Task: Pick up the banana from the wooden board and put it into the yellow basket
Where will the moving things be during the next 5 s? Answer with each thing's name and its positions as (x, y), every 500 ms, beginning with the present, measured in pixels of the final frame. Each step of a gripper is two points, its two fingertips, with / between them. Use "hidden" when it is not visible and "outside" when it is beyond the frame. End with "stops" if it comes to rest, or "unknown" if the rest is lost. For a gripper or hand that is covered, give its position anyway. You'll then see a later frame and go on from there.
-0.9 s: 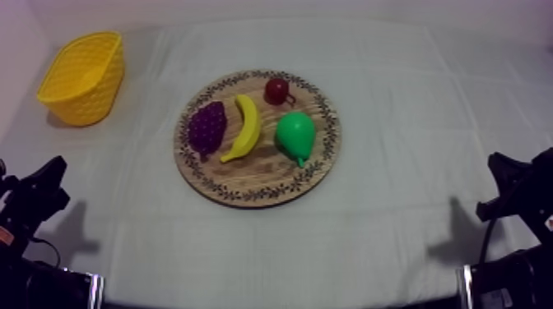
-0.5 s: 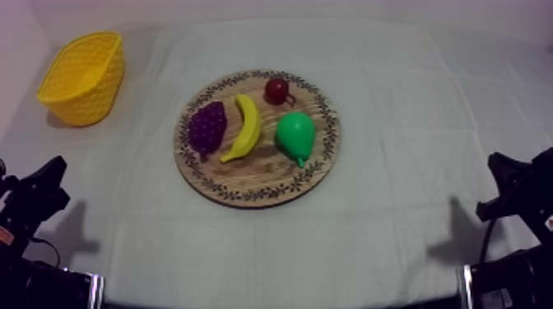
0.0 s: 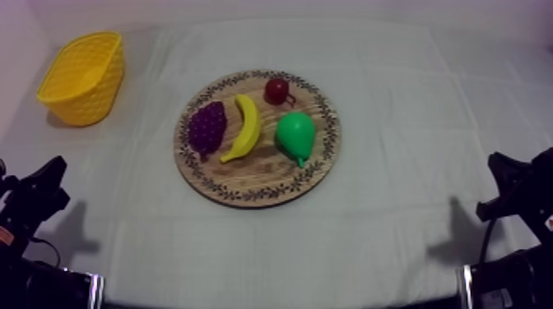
yellow toy banana: (246, 130) (246, 130) (246, 130) (246, 130) (246, 130) (246, 130) (246, 130) (246, 130) (246, 130) (246, 129) (237, 115)
robot's left gripper: (63, 162)/(63, 162) (63, 162)/(63, 162) (54, 156)/(54, 156) (12, 68)/(12, 68) (129, 23)/(129, 23) (225, 80)/(226, 80) (207, 92)/(263, 96) (221, 111)/(277, 115) (227, 121)/(276, 124) (236, 124)/(265, 126) (242, 109)/(262, 110)

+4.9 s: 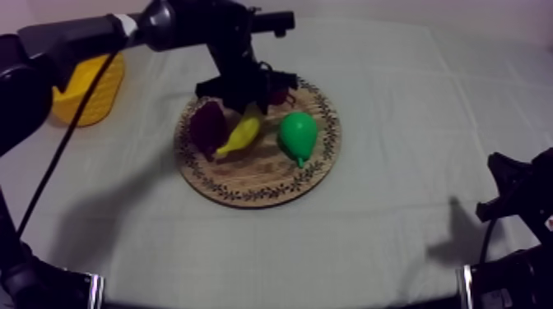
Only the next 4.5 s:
yellow toy banana: (245, 125) (201, 77) (91, 40) (87, 59) (85, 78) (85, 90) stops
robot's left gripper: (243, 116)/(262, 117) (201, 63)/(223, 61) (91, 25)/(110, 20) (42, 41)/(57, 36) (44, 63)/(74, 55) (19, 59)/(49, 50) outside/(7, 60) outside (51, 155)/(51, 155) (52, 164)/(52, 164)

